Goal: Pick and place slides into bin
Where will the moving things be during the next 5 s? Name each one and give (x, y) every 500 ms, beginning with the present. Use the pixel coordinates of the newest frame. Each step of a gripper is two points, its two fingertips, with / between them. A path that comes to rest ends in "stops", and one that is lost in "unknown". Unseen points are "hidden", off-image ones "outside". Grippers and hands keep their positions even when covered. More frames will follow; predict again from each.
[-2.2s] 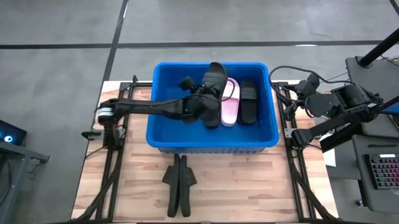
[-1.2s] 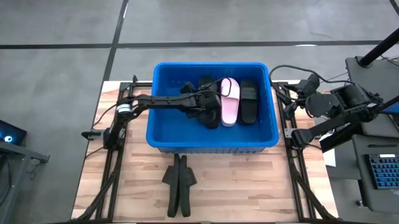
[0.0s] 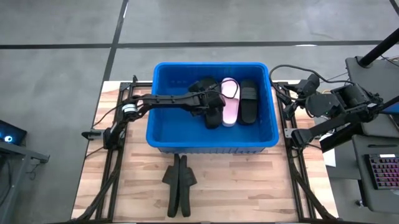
robot's left gripper: (205, 88)/(210, 93) (209, 88)/(215, 99) (212, 91)/(218, 103) (215, 97)/(220, 109) (217, 100)/(221, 113) (220, 110)/(224, 119) (240, 113)/(239, 125) (204, 149)/(204, 163) (176, 165)/(178, 183) (157, 180)/(161, 197) (159, 176)/(165, 190)

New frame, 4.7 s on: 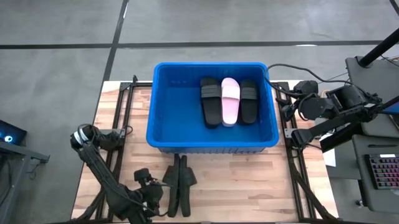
black slide sandal: (173, 185) (173, 185) (172, 184) (169, 183) (155, 189) (157, 169) (175, 136) (187, 110) (184, 102) (181, 102) (181, 107)
black slide sandal: (186, 185) (186, 185) (186, 185) (186, 185) (187, 185) (176, 187) stops
robot's left gripper: (158, 184)/(162, 200) (161, 176)/(168, 189) (165, 174)/(169, 182) (166, 177)/(166, 177) (159, 179)/(159, 179) (155, 159)/(155, 160) (170, 120)/(170, 120) (184, 86)/(184, 86) (177, 89)/(177, 89) (176, 90)/(176, 90) (178, 93)/(184, 100)
robot's right gripper: (276, 98)/(283, 92) (275, 98)/(283, 92) (275, 99)/(282, 92) (273, 99)/(280, 93) (273, 100)/(280, 93) (273, 100)/(280, 93) (270, 101)/(277, 94) stops

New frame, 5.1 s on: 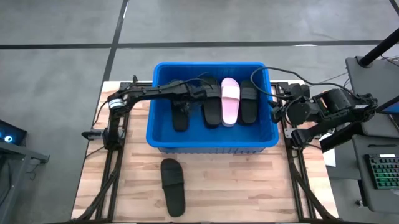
black slide sandal: (173, 187) (173, 187) (173, 187) (173, 187) (173, 187) (165, 187) (164, 172) (182, 115) (181, 110) (181, 105) (181, 103)
robot's left gripper: (179, 92)/(186, 101) (188, 106)/(193, 118) (178, 160)/(178, 177) (172, 180)/(174, 196) (175, 173)/(178, 186) (176, 173)/(176, 175) (172, 164)/(172, 164) (174, 83)/(174, 83) (178, 80)/(178, 80) (184, 84)/(184, 84) (184, 85)/(184, 87)
robot's right gripper: (268, 100)/(275, 95) (268, 100)/(275, 95) (267, 100)/(275, 95) (262, 102)/(270, 97) (257, 105)/(265, 99) (258, 105)/(266, 99) stops

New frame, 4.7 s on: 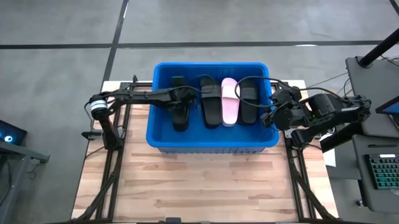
robot's left gripper: (184, 86)/(184, 86) (183, 82)/(185, 88) (182, 78)/(186, 92) (183, 83)/(192, 96) (173, 94)/(174, 101) (160, 104)/(160, 104) (153, 112)/(153, 112) (144, 116)/(144, 116) (146, 119)/(146, 119) (145, 115)/(145, 115) (145, 113)/(145, 113)
robot's right gripper: (260, 104)/(268, 97) (261, 104)/(268, 97) (261, 104)/(268, 97) (260, 104)/(268, 97) (260, 104)/(268, 97) (256, 93)/(265, 88) (257, 93)/(266, 87) (257, 91)/(266, 86) (251, 100)/(259, 94) (221, 122)/(222, 114) (234, 98)/(234, 97)

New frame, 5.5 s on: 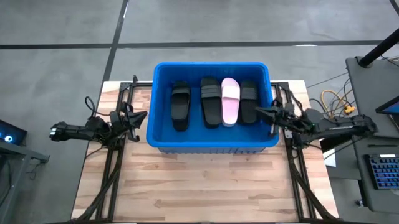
robot's left gripper: (145, 112)/(145, 112) (146, 110)/(146, 110) (152, 120)/(152, 120) (154, 127)/(154, 127) stops
robot's right gripper: (254, 108)/(254, 108) (264, 119)/(264, 119) (260, 123)/(260, 123) stops

